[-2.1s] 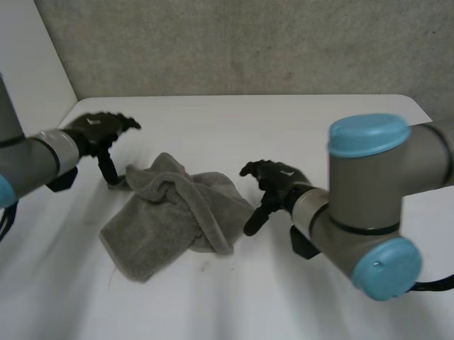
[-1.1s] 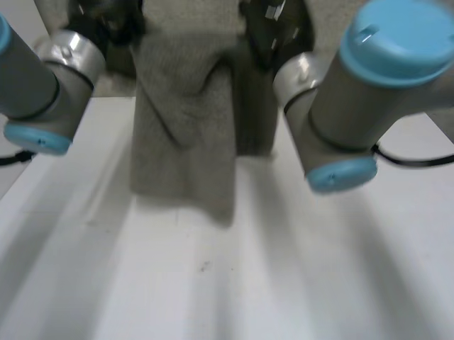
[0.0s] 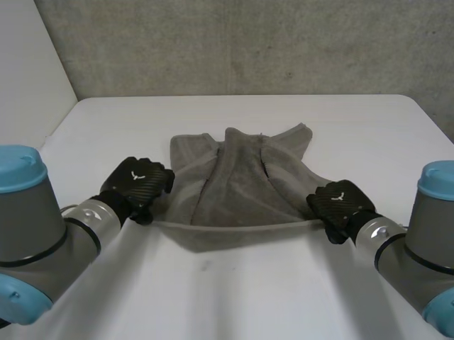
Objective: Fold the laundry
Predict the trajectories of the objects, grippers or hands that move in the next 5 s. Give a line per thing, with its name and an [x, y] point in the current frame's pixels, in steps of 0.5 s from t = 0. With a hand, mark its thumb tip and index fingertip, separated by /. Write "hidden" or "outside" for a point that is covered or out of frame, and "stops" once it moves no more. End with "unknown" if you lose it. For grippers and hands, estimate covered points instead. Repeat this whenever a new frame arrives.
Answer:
gray towel: [238, 184] [238, 182] [238, 180] [240, 128] [244, 174] [279, 99] [262, 172] [245, 176] [248, 177] [243, 175] [245, 169]
left robot hand: [148, 220]/[169, 190] [149, 216]/[169, 190] [151, 211]/[169, 190] [119, 102]/[134, 83] [133, 115]/[145, 101] [110, 67]/[122, 47] [125, 200]/[133, 184] [77, 163]/[85, 144] [75, 165]/[84, 147] [89, 169]/[99, 151] [128, 157]/[139, 140]
right robot hand: [331, 234]/[315, 212] [331, 222]/[317, 202] [332, 210]/[319, 192] [373, 95]/[361, 74] [345, 122]/[333, 104] [349, 74]/[335, 54] [306, 230]/[289, 211] [323, 215]/[313, 173] [281, 256]/[264, 213] [291, 221]/[279, 194] [333, 156]/[321, 137]

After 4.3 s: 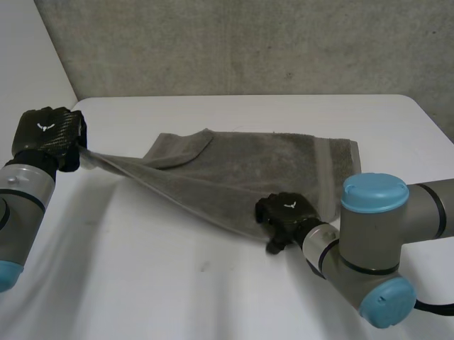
gray towel: [247, 176] [238, 172] [255, 164] [259, 168] [264, 171] [265, 174] [264, 175] [266, 186] [269, 196] [267, 191] [265, 184]
left robot hand: [75, 165]/[84, 147] [110, 176]/[121, 157] [155, 128]/[167, 115] [138, 143]/[148, 128] [120, 158]/[129, 140] [109, 168]/[118, 148] [109, 169]/[118, 149] [120, 172]/[129, 156] [130, 176]/[140, 162] [136, 155]/[148, 114] [140, 147]/[151, 78]
right robot hand: [270, 250]/[260, 221] [323, 177]/[309, 154] [348, 124]/[339, 110] [348, 171]/[339, 143] [349, 218]/[340, 177] [358, 243]/[353, 202] [380, 236]/[387, 215] [384, 212]/[382, 194] [388, 188]/[377, 173] [387, 157]/[378, 118] [388, 161]/[381, 103]

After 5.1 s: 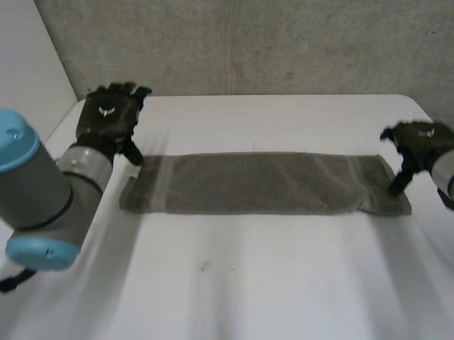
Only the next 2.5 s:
gray towel: [265, 184] [265, 184] [317, 193] [264, 193] stops
left robot hand: [140, 162]/[150, 91] [130, 190]/[135, 121] [131, 192]/[135, 122] [132, 194]/[136, 124] [135, 197]/[140, 127] [138, 198]/[144, 128]
right robot hand: [392, 192]/[382, 137] [399, 218]/[392, 190] outside [220, 200]/[206, 186] [313, 201]/[296, 142] [340, 212]/[335, 196]

